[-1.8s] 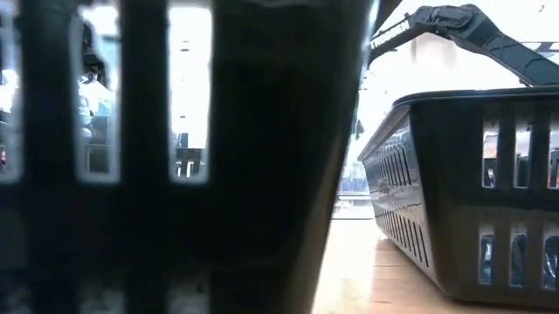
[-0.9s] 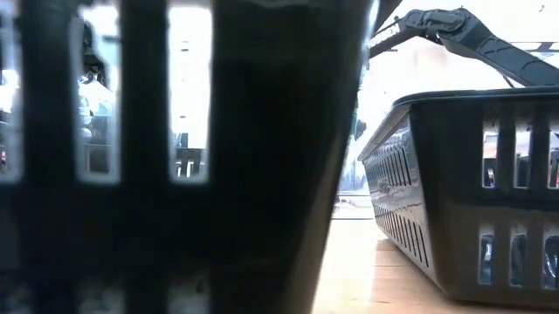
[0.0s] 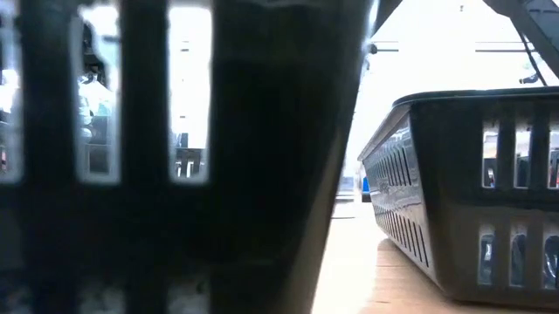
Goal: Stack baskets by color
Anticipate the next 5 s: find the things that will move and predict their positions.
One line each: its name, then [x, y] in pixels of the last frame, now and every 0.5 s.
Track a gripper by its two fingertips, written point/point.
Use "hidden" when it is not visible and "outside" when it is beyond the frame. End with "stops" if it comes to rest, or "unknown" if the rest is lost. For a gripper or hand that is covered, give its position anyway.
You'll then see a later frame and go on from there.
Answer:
clear plastic basket: [293, 150] [289, 150] [286, 150] [296, 150] [358, 150] [371, 150] [397, 144] [422, 136] [436, 136] [434, 147] [434, 147]
right gripper: [284, 109]/[275, 113] [276, 107]/[267, 112] [268, 106]/[260, 110] [269, 105]/[261, 110] [306, 109]/[297, 113] [310, 109]/[301, 113] [319, 109]/[310, 113] [330, 114]/[321, 119] [336, 118]/[322, 124] [332, 109]/[310, 118] [301, 78]/[279, 92]

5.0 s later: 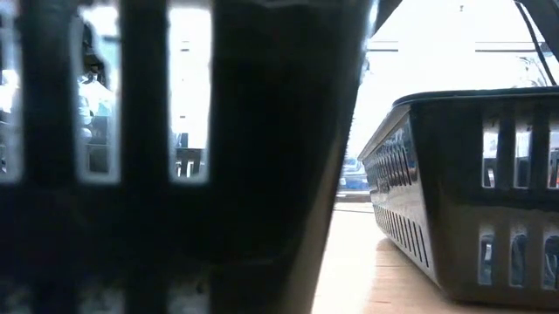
right gripper: [301, 78]/[279, 92] [301, 39]/[288, 61] [352, 38]/[360, 60] [396, 47]/[415, 73] [427, 61]/[436, 93] [450, 62]/[444, 90] [460, 57]/[448, 81] [465, 50]/[452, 71] [470, 45]/[454, 63] stops

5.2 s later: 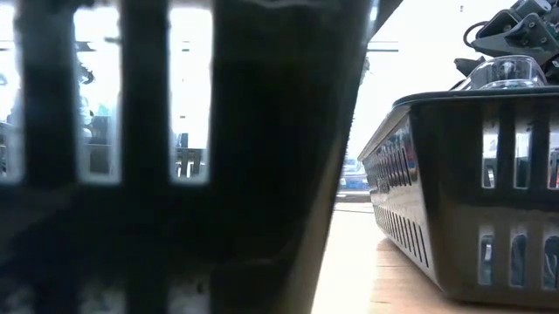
black slotted basket: [131, 148] [131, 148] [131, 148] [131, 148] [131, 148] [131, 148] [131, 148] [131, 148] [131, 148] [131, 148] [143, 117]
translucent gray basket: [94, 159] [94, 159] [94, 159] [94, 159] [95, 159] [99, 158] [109, 157] stops
left gripper: outside outside outside outside outside [44, 108]/[30, 117] [61, 100]/[43, 110] [84, 81]/[57, 95] [188, 88]/[148, 106] [231, 130]/[198, 143] [212, 121]/[187, 127]

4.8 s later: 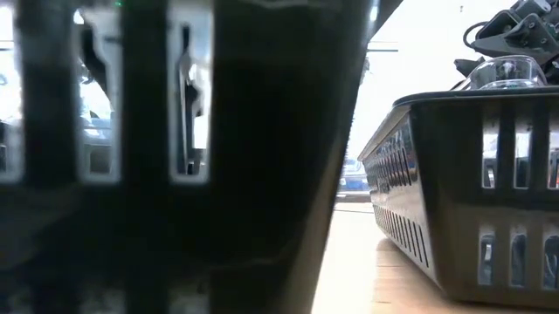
black slotted basket: [131, 148] [161, 70] [98, 26] [32, 50] [13, 105] [10, 157] [7, 161] stops
left gripper: [218, 161]/[190, 166] [203, 62]/[182, 69] outside outside [10, 78]/[2, 83] [22, 48]/[3, 87] [293, 37]/[286, 63] [414, 85]/[359, 121] [411, 139]/[368, 160] outside outside

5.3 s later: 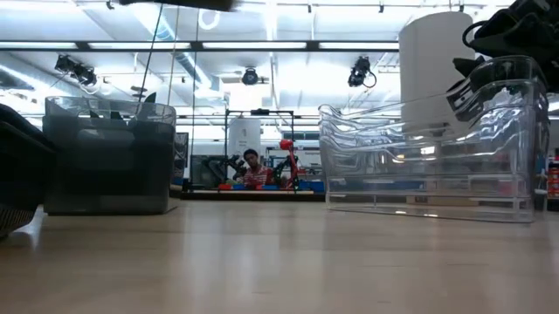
black slotted basket: hidden [39, 7] [28, 55] [13, 115] [7, 140] stops
left gripper: outside outside outside outside outside outside [161, 49]/[124, 67] [146, 47]/[111, 72] [136, 54]/[103, 85] [138, 55]/[105, 90] [138, 54]/[107, 90]
right gripper: [469, 44]/[453, 60] [469, 44]/[453, 60] [469, 44]/[453, 60] [469, 44]/[453, 60] [469, 44]/[453, 60] [469, 44]/[453, 60] [469, 44]/[453, 60] [469, 44]/[453, 60] [471, 39]/[454, 56] [482, 35]/[464, 53] [489, 32]/[470, 51]

